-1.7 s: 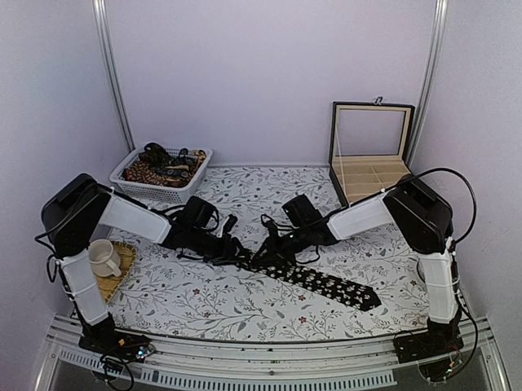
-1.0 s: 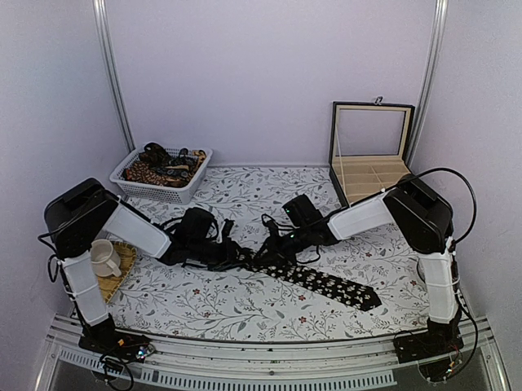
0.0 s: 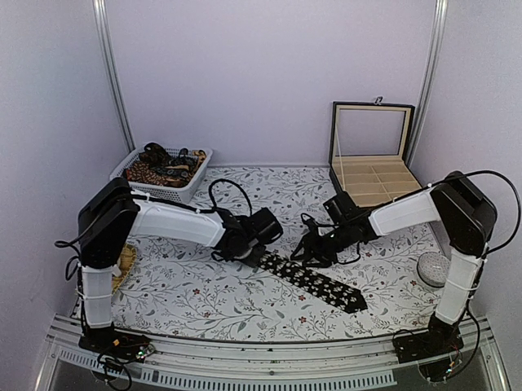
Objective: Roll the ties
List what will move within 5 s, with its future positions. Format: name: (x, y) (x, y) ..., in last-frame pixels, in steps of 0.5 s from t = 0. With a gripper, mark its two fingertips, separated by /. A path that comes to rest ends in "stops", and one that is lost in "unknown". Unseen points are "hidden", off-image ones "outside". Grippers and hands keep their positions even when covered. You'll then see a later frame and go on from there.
robot's left gripper: (242, 251)/(247, 254) (243, 253)/(249, 259) (244, 252)/(254, 265) (245, 254)/(256, 267) (239, 256)/(243, 264) (235, 248)/(243, 265) (236, 249)/(246, 266) (238, 246)/(249, 262) (243, 243)/(258, 264) (247, 220)/(278, 243) (206, 227)/(224, 230)
robot's right gripper: (292, 258)/(303, 264) (306, 248)/(317, 256) (306, 249)/(316, 257) (306, 250)/(315, 258) (306, 251)/(314, 258) (306, 250)/(314, 258) (305, 250)/(314, 258) (305, 250)/(314, 257) (305, 250)/(314, 257) (292, 243)/(301, 250) (251, 242)/(260, 249)

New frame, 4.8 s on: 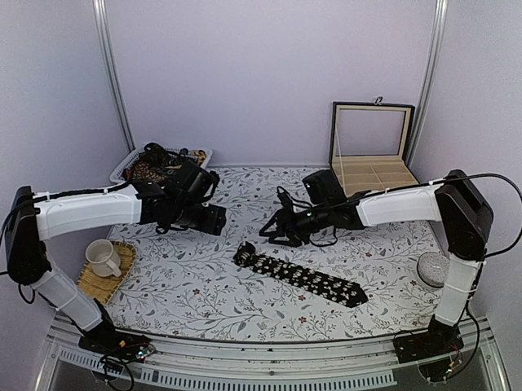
robot's left gripper: (203, 218)/(227, 223) (221, 236)/(233, 237) (228, 244)/(238, 246) (234, 247)/(242, 248) (235, 248)/(244, 249) (225, 250)/(244, 253) (219, 232)/(235, 254) (228, 246)/(234, 271) (233, 247)/(237, 262) (234, 250)/(238, 260) (228, 245)/(237, 262)
robot's right gripper: (260, 235)/(269, 241) (245, 241)/(255, 248) (245, 250)/(255, 257) (243, 252)/(251, 259) (245, 257)/(250, 262) (248, 260)/(253, 263) (248, 259)/(253, 262) (250, 257)/(255, 261) stops

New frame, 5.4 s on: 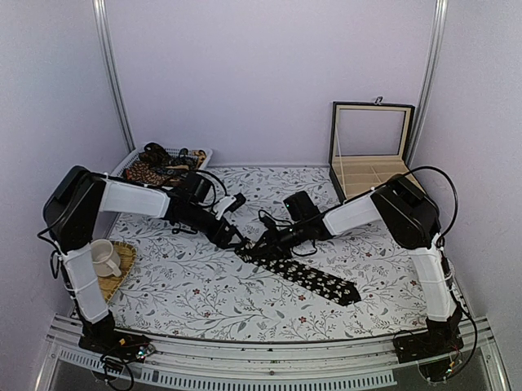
robot's left gripper: (235, 234)/(246, 244) (244, 248)/(250, 252) (246, 248)/(248, 249) (245, 246)/(248, 246) (245, 240)/(249, 240) (248, 237)/(253, 241) (247, 239)/(251, 245) (252, 243)/(255, 249) (254, 245)/(260, 256) (254, 243)/(262, 257) (254, 239)/(263, 257)
robot's right gripper: (252, 254)/(256, 257) (252, 254)/(256, 257) (254, 252)/(262, 258) (276, 254)/(284, 257) (273, 257)/(281, 258) (282, 253)/(295, 256) (303, 238)/(316, 245) (302, 240)/(314, 248) stops

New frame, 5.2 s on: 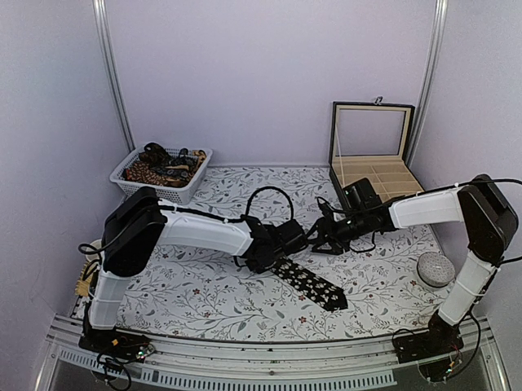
robot's left gripper: (254, 239)/(264, 258) (256, 232)/(269, 257) (262, 209)/(287, 237) (232, 205)/(245, 210) (241, 225)/(247, 228) (250, 235)/(254, 237) (254, 240)/(256, 241) (260, 244)/(260, 245) (263, 245)/(263, 245) (261, 246)/(261, 246) (242, 229)/(260, 234)
robot's right gripper: (302, 242)/(312, 250) (301, 242)/(312, 250) (296, 235)/(306, 243) (263, 237)/(273, 245) (254, 239)/(265, 248) (254, 242)/(264, 250) (255, 245)/(265, 252) (259, 250)/(268, 257) (259, 252)/(266, 258) stops

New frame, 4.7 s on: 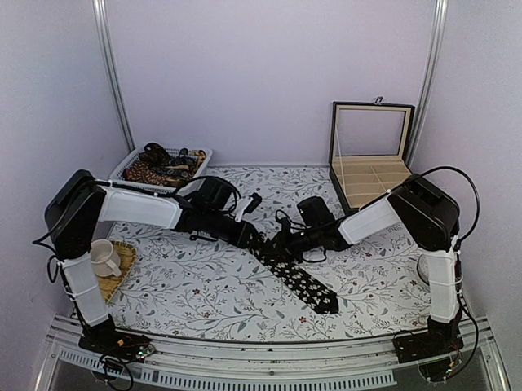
robot's left gripper: (257, 240)/(262, 242) (241, 238)/(260, 243) (249, 242)/(262, 246) (253, 246)/(260, 248) (255, 246)/(259, 248) (255, 242)/(261, 247) (262, 243)/(267, 248) (264, 246)/(269, 252) (267, 248)/(272, 255) (270, 252)/(273, 257) (269, 251)/(273, 262)
robot's right gripper: (262, 252)/(266, 256) (262, 252)/(266, 256) (262, 253)/(266, 257) (263, 253)/(267, 256) (260, 248)/(269, 256) (290, 221)/(300, 227) (310, 236)/(321, 243) (311, 252)/(317, 258) (309, 268)/(314, 273) (307, 266)/(314, 271) (310, 263)/(317, 267)

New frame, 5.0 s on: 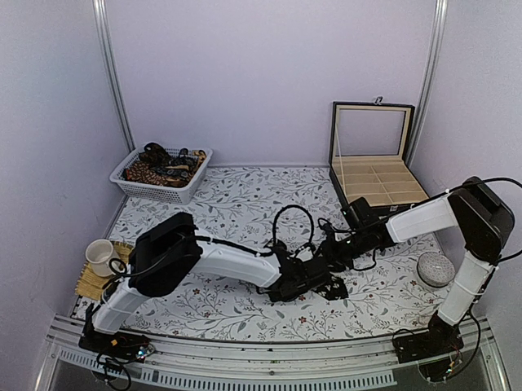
robot's left gripper: (269, 251)/(273, 262) (264, 249)/(270, 260) (265, 244)/(273, 259) (270, 235)/(282, 255) (219, 191)/(250, 201) (213, 223)/(237, 225) (222, 233)/(241, 233) (236, 235)/(250, 231) (246, 240)/(257, 234) (253, 248)/(260, 244) (254, 248)/(259, 245)
robot's right gripper: (310, 263)/(317, 267) (309, 263)/(317, 267) (309, 260)/(317, 264) (305, 251)/(313, 256) (272, 226)/(280, 230) (251, 233)/(258, 237) (252, 236)/(259, 240) (256, 239)/(263, 242) (259, 241)/(265, 244) stops

